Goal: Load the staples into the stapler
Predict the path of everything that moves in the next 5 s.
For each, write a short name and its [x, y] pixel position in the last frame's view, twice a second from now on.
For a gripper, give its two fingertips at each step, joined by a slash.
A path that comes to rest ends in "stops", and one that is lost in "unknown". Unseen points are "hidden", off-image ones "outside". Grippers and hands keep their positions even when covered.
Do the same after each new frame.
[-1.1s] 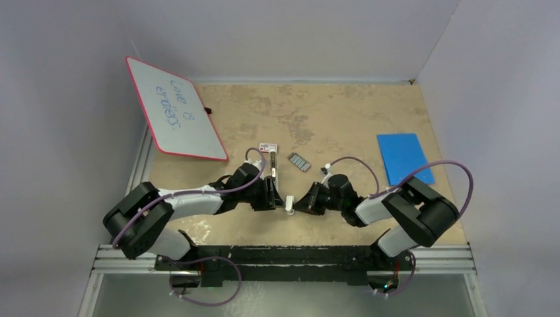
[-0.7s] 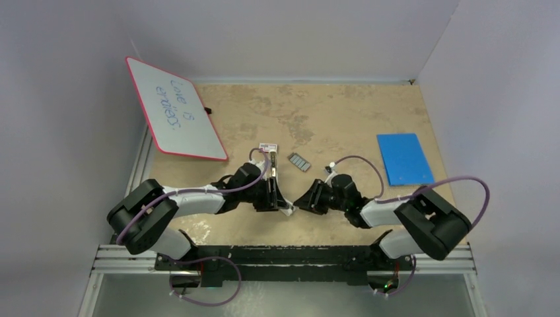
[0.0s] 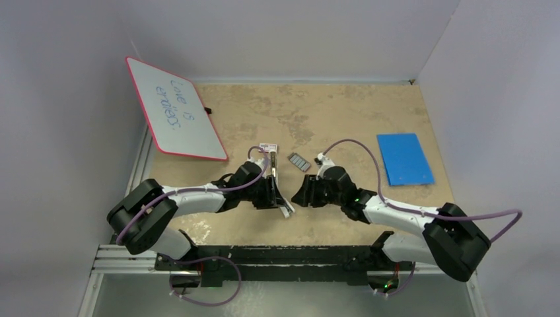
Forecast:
small white stapler: [285, 208] [284, 208] [284, 208] [286, 210] [289, 210] [298, 202] [308, 193] stops
robot's left gripper: [279, 205]/[286, 204] [278, 205]/[285, 204] [277, 206]/[286, 204] [284, 209]/[290, 207] [288, 209]/[293, 208] [296, 199]/[302, 200] [308, 190]/[315, 190] [306, 177]/[320, 177] [264, 168]/[275, 167] [246, 183]/[253, 180] [254, 185]/[260, 182]
robot's right gripper: [292, 200]/[301, 199] [290, 208]/[295, 207] [289, 210]/[291, 210] [291, 216]/[292, 216] [290, 216]/[295, 217] [309, 199]/[318, 205] [333, 181]/[341, 191] [335, 175]/[347, 191] [299, 145]/[322, 152] [263, 141]/[284, 142] [268, 154]/[277, 154]

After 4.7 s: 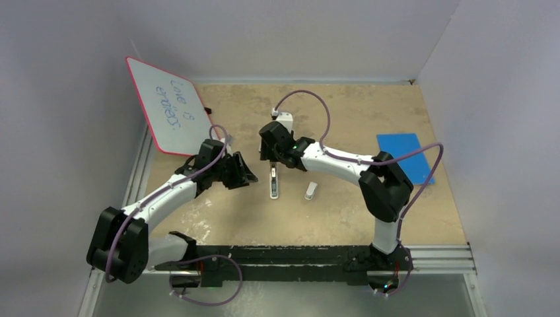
robot's left gripper: [250, 182]/[256, 179] [259, 188]/[264, 185] [266, 193]/[267, 192] [267, 194]/[268, 193] [269, 195]/[270, 194] [269, 194]/[270, 194] [269, 194]/[271, 194] [267, 194]/[269, 193] [262, 193]/[264, 192] [255, 193]/[258, 192] [253, 191]/[257, 189]
robot's right gripper: [265, 152]/[279, 152] [268, 154]/[276, 154] [267, 154]/[275, 154] [265, 158]/[273, 157] [266, 174]/[274, 174] [266, 184]/[276, 184] [263, 188]/[274, 187] [266, 190]/[276, 190] [269, 195]/[280, 195] [269, 189]/[277, 189] [270, 191]/[277, 190]

